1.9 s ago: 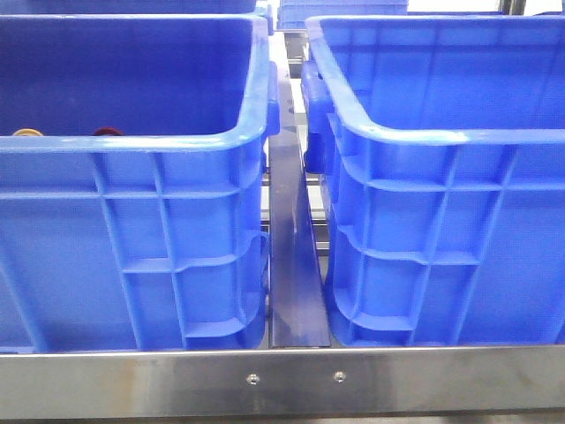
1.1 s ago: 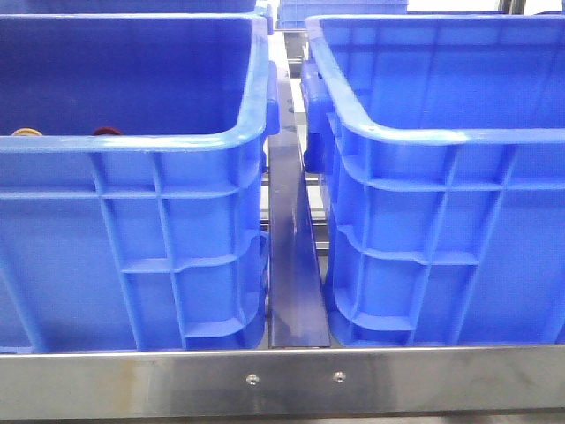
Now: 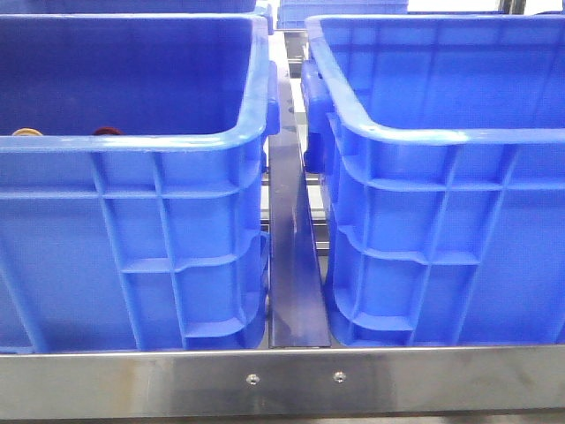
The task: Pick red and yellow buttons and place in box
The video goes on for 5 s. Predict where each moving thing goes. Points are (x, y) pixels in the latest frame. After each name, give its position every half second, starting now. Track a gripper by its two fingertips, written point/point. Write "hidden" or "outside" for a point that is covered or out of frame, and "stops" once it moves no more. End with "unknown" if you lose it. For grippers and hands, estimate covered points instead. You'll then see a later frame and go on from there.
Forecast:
yellow push button: (26, 154) (26, 154) (26, 154) (26, 154) (28, 154) (49, 107) (130, 56) (248, 34) (268, 36) stops
robot's left gripper: outside outside outside/(3, 132) outside/(28, 146) outside/(20, 145) outside/(17, 83) (99, 39)/(116, 28) (234, 25)/(252, 10) stops

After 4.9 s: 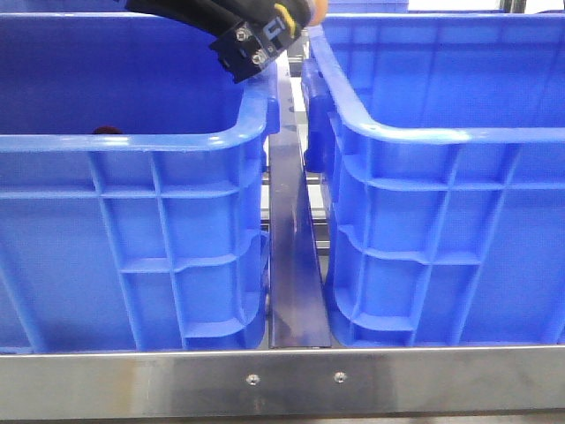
yellow push button: (267, 36) (267, 36) (267, 36) (267, 33) (268, 29) (284, 16) (408, 0) (477, 59) (471, 121) (461, 144) hidden
robot's left gripper: (238, 25)/(256, 10) (238, 25)/(256, 10) (238, 25)/(256, 10) (238, 24)/(256, 10) (238, 22)/(256, 8) (237, 2)/outside outside outside outside outside outside
robot's right gripper: outside outside outside/(352, 21) outside/(348, 19) outside/(316, 26) outside/(333, 6) outside (496, 23)/(527, 25) (464, 95)/(492, 99) (456, 109)/(483, 113) (448, 107)/(482, 112)

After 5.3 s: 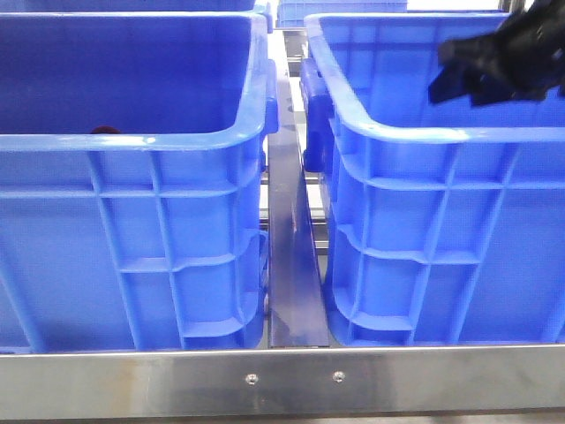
red push button: (104, 153) (104, 153) (104, 153) (104, 153) (104, 153) (104, 153) (105, 84) (222, 12) (315, 1) (334, 0) (336, 1)
robot's left gripper: outside (85, 29)/(146, 12) (45, 137)/(115, 136) (63, 157)/(127, 157) (62, 163)/(125, 161) (73, 173)/(103, 173) (85, 102)/(115, 101) (202, 11)/(230, 7) (305, 2)/(337, 1) (312, 1)/(344, 0) (302, 8)/(345, 8)
robot's right gripper: (456, 90)/(491, 96) outside/(542, 6) outside outside outside outside outside outside outside outside outside

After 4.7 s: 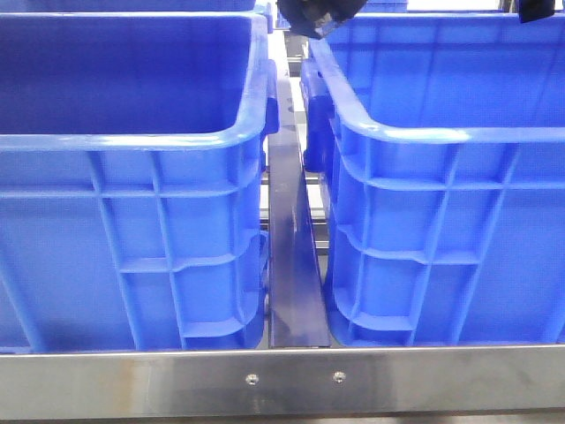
red push button: (334, 0) (338, 2) (491, 5) (524, 93) (549, 148) hidden hidden hidden (549, 137) stops
robot's left gripper: (312, 1)/(344, 0) (291, 13)/(352, 14) (291, 15)/(348, 16) (292, 15)/(347, 16) (291, 15)/(347, 17) (291, 16)/(347, 17) (291, 15)/(347, 16) (292, 7)/(349, 7) outside outside outside
robot's right gripper: outside outside outside outside outside (563, 117)/outside (555, 128)/outside (561, 101)/outside outside outside outside

